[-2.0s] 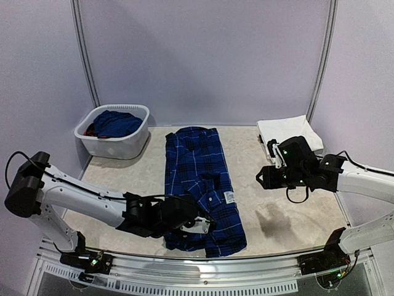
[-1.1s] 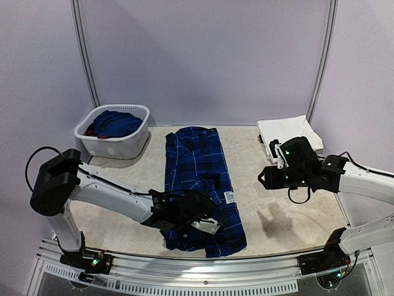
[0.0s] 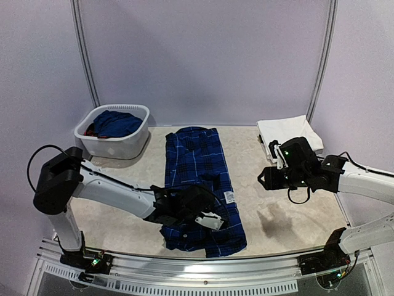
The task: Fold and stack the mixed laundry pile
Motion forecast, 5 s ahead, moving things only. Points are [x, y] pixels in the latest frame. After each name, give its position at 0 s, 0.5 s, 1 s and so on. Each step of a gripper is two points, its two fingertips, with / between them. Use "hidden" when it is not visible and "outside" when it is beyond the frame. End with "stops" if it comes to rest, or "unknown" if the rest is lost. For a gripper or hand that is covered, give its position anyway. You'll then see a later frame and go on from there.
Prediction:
robot's left gripper: [206, 204]/[205, 204] [212, 207]/[212, 207] [211, 217]/[211, 218] [211, 215]/[207, 237] [186, 171]/[193, 203] [154, 179]/[171, 194] [147, 205]/[164, 213] [150, 208]/[165, 215] [152, 209]/[166, 215] [156, 219]/[169, 227] [160, 233]/[172, 239]
robot's right gripper: [259, 178]/[270, 177] [259, 178]/[270, 178] [258, 180]/[269, 179] [256, 181]/[266, 181] [232, 163]/[242, 163] [226, 183]/[237, 183] [222, 201]/[230, 200] [186, 204]/[186, 204] [189, 215]/[189, 215] [188, 186]/[195, 184] [229, 214]/[245, 211]

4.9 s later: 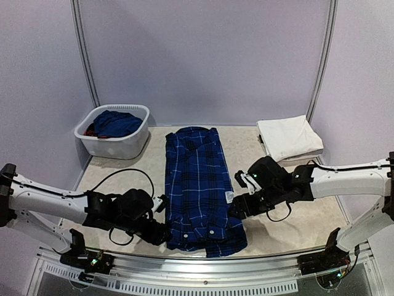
blue plaid shirt: [200, 193] [200, 193] [200, 193] [199, 190] [198, 180] [196, 166] [196, 163] [196, 162] [195, 159] stops
robot's left gripper: [159, 231]/[172, 237] [164, 239]/[174, 244] [172, 242]/[172, 242] [174, 227]/[174, 227] [168, 196]/[168, 196] [167, 167]/[167, 167] [166, 158]/[166, 158] [168, 159]/[168, 159] [159, 145]/[176, 144] [151, 132]/[165, 133] [167, 166]/[176, 168]
robot's right gripper: [228, 214]/[244, 210] [230, 221]/[243, 219] [234, 226]/[234, 226] [231, 213]/[231, 213] [227, 186]/[227, 186] [224, 163]/[224, 163] [223, 153]/[223, 153] [222, 153]/[223, 153] [222, 137]/[230, 142] [222, 152]/[231, 154] [216, 169]/[222, 170]

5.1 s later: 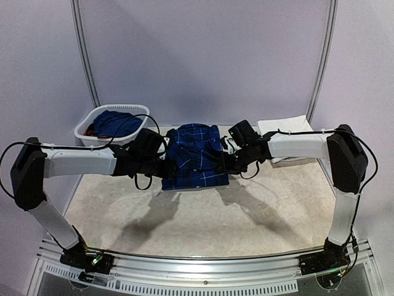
robot's left gripper: [169, 168]/[178, 170] [175, 174]/[183, 176] [177, 176]/[184, 178] [177, 180]/[183, 181] [181, 164]/[187, 165] [183, 156]/[188, 157] [187, 133]/[192, 134] [164, 123]/[172, 124] [169, 163]/[176, 165] [178, 177]/[184, 178] [178, 178]/[185, 179]
robot's right gripper: [215, 171]/[221, 171] [207, 166]/[212, 167] [211, 151]/[216, 152] [215, 124]/[219, 126] [219, 133]/[224, 134] [227, 144]/[232, 145] [233, 144]/[237, 145] [196, 155]/[200, 155] [186, 163]/[188, 164] [192, 152]/[194, 153] [198, 141]/[201, 142]

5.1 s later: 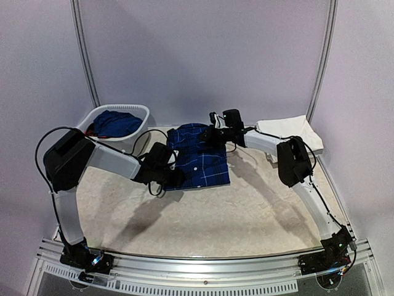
blue plaid shirt: [196, 158] [196, 158] [196, 158] [195, 158] [195, 157] [195, 173] [193, 186] [193, 189] [194, 192] [195, 194] [197, 195]
robot's left gripper: [178, 178]/[185, 179] [169, 160]/[189, 173] [190, 164]/[197, 187] [198, 171]/[199, 190] [196, 180]/[196, 181] [196, 196]/[196, 197] [191, 209]/[191, 210] [191, 219]/[190, 220] [192, 221]/[192, 223] [190, 212]/[190, 213] [197, 202]/[197, 203]
robot's right gripper: [197, 136]/[200, 137] [215, 111]/[219, 113] [242, 139]/[248, 141] [265, 141]/[272, 143] [267, 142]/[274, 143] [244, 142]/[249, 143] [210, 154]/[210, 154] [181, 181]/[181, 181] [176, 204]/[176, 204] [177, 214]/[177, 214] [180, 176]/[181, 176]

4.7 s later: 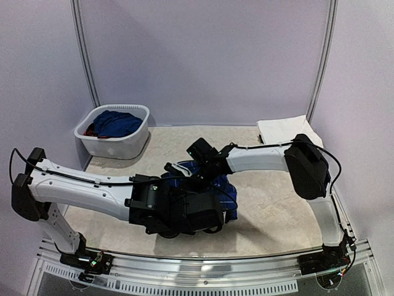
blue plaid shirt: [196, 195] [198, 195] [200, 196] [204, 193] [206, 195] [208, 199] [209, 203] [220, 196] [230, 201] [235, 193] [237, 186]
robot's left gripper: [194, 205]/[194, 207] [197, 198]/[197, 199] [200, 192]/[200, 193] [204, 175]/[204, 176] [210, 168]/[210, 169] [206, 173]/[206, 174] [207, 182]/[207, 183] [220, 177]/[220, 179] [236, 185]/[236, 186] [239, 173]/[239, 174] [244, 168]/[244, 169]
robot's right gripper: [175, 201]/[176, 200] [200, 183]/[201, 183] [216, 200]/[217, 199] [218, 202]/[219, 202] [231, 179]/[233, 179] [208, 194]/[208, 194] [203, 217]/[204, 217] [225, 197]/[226, 197] [261, 175]/[262, 175] [276, 175]/[278, 176] [286, 172]/[288, 172]

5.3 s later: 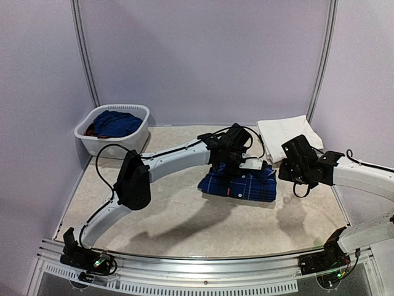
blue plaid shirt: [239, 182] [239, 175] [238, 171] [238, 171] [238, 170] [238, 170] [236, 171] [226, 182] [217, 194] [217, 194] [219, 200]
robot's left gripper: [244, 164]/[244, 165] [239, 136]/[241, 158] [214, 105]/[225, 124] [215, 132]/[221, 139] [218, 151]/[222, 156] [205, 154]/[210, 158] [198, 162]/[203, 165] [178, 166]/[187, 172] [197, 161]/[206, 170] [207, 181]/[212, 187] [212, 189]/[212, 189]
robot's right gripper: [286, 170]/[288, 170] [283, 168]/[284, 169] [263, 161]/[264, 161] [255, 163]/[256, 163] [254, 154]/[254, 154] [246, 155]/[246, 155] [240, 161]/[240, 161] [226, 171]/[226, 171] [241, 159]/[244, 160] [257, 165]/[260, 165] [260, 168]/[263, 168]

